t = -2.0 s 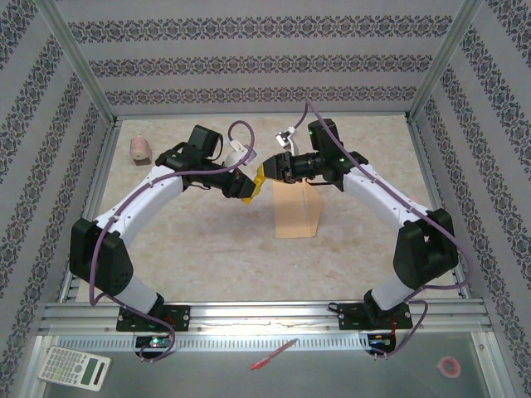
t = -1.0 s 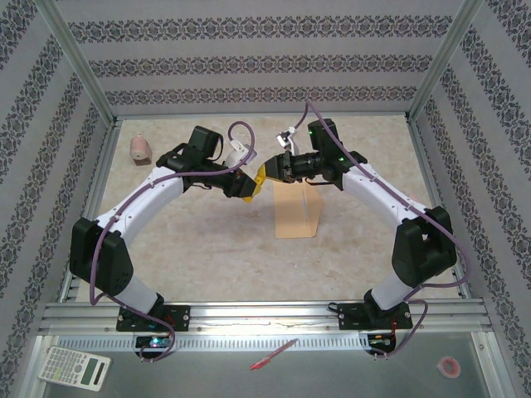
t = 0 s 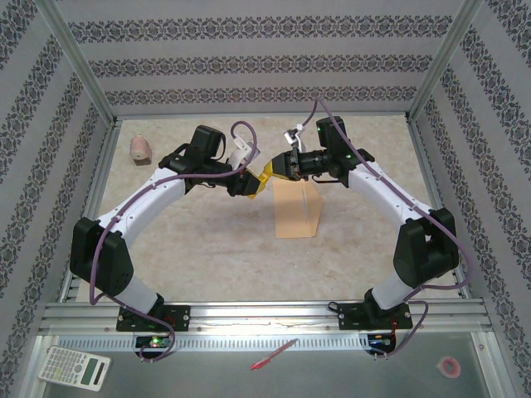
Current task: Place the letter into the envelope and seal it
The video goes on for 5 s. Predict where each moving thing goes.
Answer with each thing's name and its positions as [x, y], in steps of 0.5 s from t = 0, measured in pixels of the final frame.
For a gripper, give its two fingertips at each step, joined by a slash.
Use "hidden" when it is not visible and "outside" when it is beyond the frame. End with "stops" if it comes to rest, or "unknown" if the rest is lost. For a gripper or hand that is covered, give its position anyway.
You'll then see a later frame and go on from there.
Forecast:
yellow glue stick: [259, 187] [256, 195] [255, 198] [255, 197] [256, 195] [257, 194] [257, 196] [257, 197] [257, 197] [258, 189] [256, 170]
yellow glue cap: [265, 176] [289, 152] [310, 153] hidden hidden hidden hidden hidden hidden [329, 226] [329, 226]
robot's left gripper: [259, 183]/[262, 186] [259, 189]/[261, 191] [255, 199]/[257, 201] [255, 196]/[258, 199] [256, 194]/[259, 196] [257, 193]/[260, 195] [257, 195]/[260, 197] [256, 197]/[259, 199] [257, 197]/[259, 199] [257, 194]/[260, 196] [257, 167]/[260, 168]
robot's right gripper: [267, 169]/[269, 170] [282, 154]/[284, 156] [305, 144]/[307, 146] [330, 179]/[334, 180] [344, 200]/[348, 202] [346, 215]/[350, 217] [333, 224]/[337, 226] [326, 224]/[333, 227] [325, 224]/[334, 227] [327, 215]/[346, 223] [320, 185]/[345, 197]

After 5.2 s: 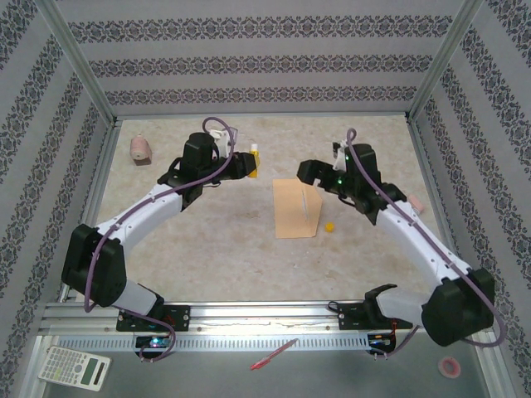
yellow glue stick: [254, 161] [248, 157] [249, 154] [250, 152] [250, 150] [251, 141] [251, 138] [248, 140] [245, 142] stops
robot's left gripper: [253, 161]/[257, 160] [247, 157]/[250, 155] [248, 152]/[251, 150] [250, 151]/[252, 149] [250, 150]/[252, 148] [252, 141]/[253, 140] [258, 127]/[257, 128] [260, 134]/[260, 135] [243, 141]/[246, 141] stops
robot's right gripper: [300, 170]/[321, 177] [260, 171]/[273, 172] [251, 173]/[261, 174] [248, 169]/[256, 169] [248, 167]/[251, 168] [248, 160]/[250, 160] [252, 152]/[252, 152] [252, 153]/[256, 153] [251, 165]/[263, 162] [242, 165]/[253, 162] [241, 165]/[251, 162]

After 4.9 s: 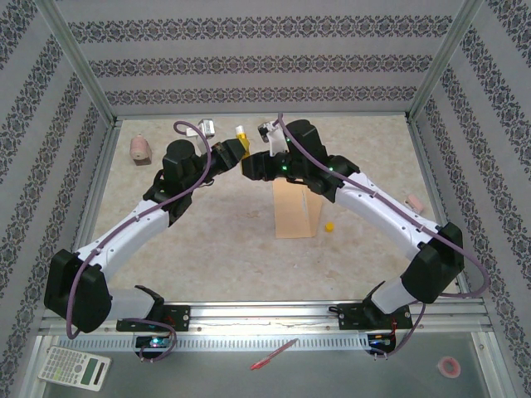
yellow glue stick: [244, 144] [245, 143] [247, 141] [251, 134] [253, 133] [251, 137] [245, 137] [246, 139] [246, 138] [250, 137] [255, 133]
robot's left gripper: [243, 144]/[246, 142] [244, 142]/[247, 141] [248, 141]/[250, 140] [253, 132]/[253, 133] [256, 131]/[255, 132] [250, 136]/[252, 137] [244, 136]/[247, 136] [246, 139]/[248, 138] [247, 139]/[249, 138] [251, 136]/[253, 136] [257, 131]/[257, 133]
robot's right gripper: [241, 165]/[251, 162] [243, 162]/[248, 161] [248, 160]/[251, 160] [254, 155]/[254, 154] [256, 154]/[256, 153] [254, 156]/[262, 151] [244, 169]/[254, 164] [243, 164]/[252, 159] [244, 161]/[248, 159] [250, 158]/[252, 157] [255, 156]/[256, 156]

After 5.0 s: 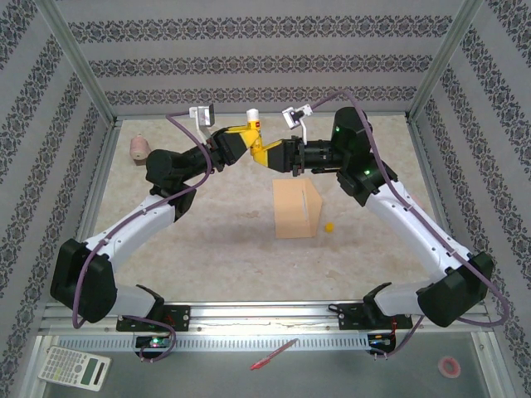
yellow glue stick: [255, 133] [257, 137] [247, 138] [247, 140] [246, 142] [246, 142] [246, 143] [248, 142] [250, 142] [252, 141] [255, 138]
robot's left gripper: [257, 131]/[257, 133] [259, 135]/[258, 137] [248, 136]/[250, 137] [245, 140]/[248, 140] [247, 141]/[249, 140] [247, 140]/[249, 140] [247, 142]/[249, 141] [248, 141]/[250, 140] [250, 145]/[252, 145] [254, 141]/[256, 142] [260, 132]/[258, 135]
robot's right gripper: [255, 156]/[256, 156] [256, 158]/[256, 155] [253, 161]/[263, 153] [241, 171]/[254, 163] [241, 170]/[254, 163] [242, 170]/[254, 163] [242, 170]/[253, 163] [241, 170]/[251, 164] [243, 168]/[248, 164] [248, 165]/[251, 162] [253, 159]/[253, 157]

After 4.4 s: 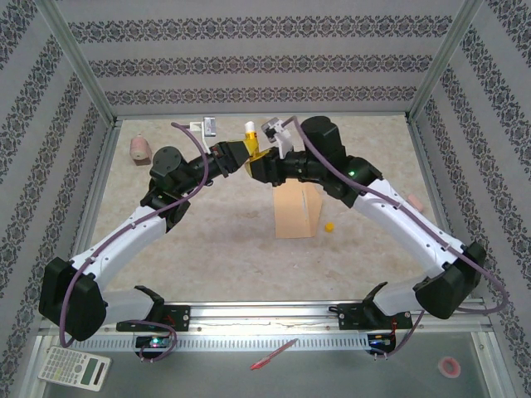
yellow glue stick: [251, 142] [255, 139] [258, 136] [256, 138] [252, 141] [251, 140] [251, 139] [255, 133] [258, 132] [261, 138] [256, 141]
robot's left gripper: [254, 142]/[255, 143] [259, 133]/[258, 135] [261, 135]/[259, 138] [256, 140]/[257, 142] [253, 140]/[255, 141] [253, 143]/[255, 144] [253, 139]/[254, 140] [259, 132]/[259, 134] [260, 133]/[258, 136] [266, 138]/[264, 141] [255, 138]/[257, 139]
robot's right gripper: [247, 165]/[251, 162] [252, 159]/[253, 157] [254, 163]/[253, 161] [267, 159]/[278, 150] [248, 174]/[260, 165] [246, 165]/[254, 158] [247, 161]/[251, 157] [253, 154]/[255, 152] [253, 157]/[253, 155] [265, 155]/[267, 149] [260, 166]/[271, 159]

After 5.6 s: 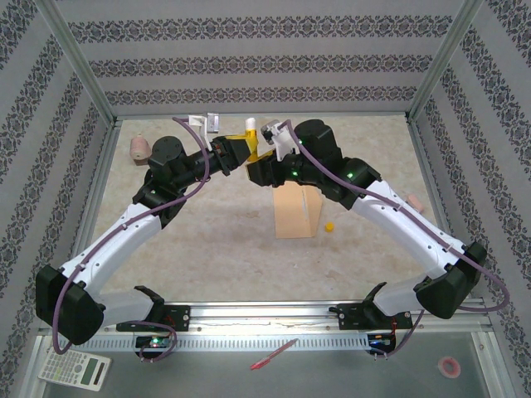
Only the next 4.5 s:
yellow glue stick: [251, 139] [251, 138] [252, 137] [252, 137] [254, 138] [254, 138] [255, 138] [261, 133] stops
robot's left gripper: [252, 139]/[255, 140] [253, 138]/[255, 139] [253, 137]/[255, 138] [254, 136]/[256, 137] [255, 138]/[257, 139] [256, 138]/[258, 140] [257, 137]/[258, 140] [264, 134]/[262, 138] [266, 134]/[265, 137] [254, 135]/[256, 137]
robot's right gripper: [247, 167]/[256, 162] [246, 166]/[251, 163] [248, 165]/[253, 163] [250, 164]/[260, 159] [245, 163]/[254, 157] [246, 161]/[250, 158] [248, 160]/[250, 157] [253, 159]/[252, 157] [255, 158]/[255, 156] [250, 160]/[263, 152]

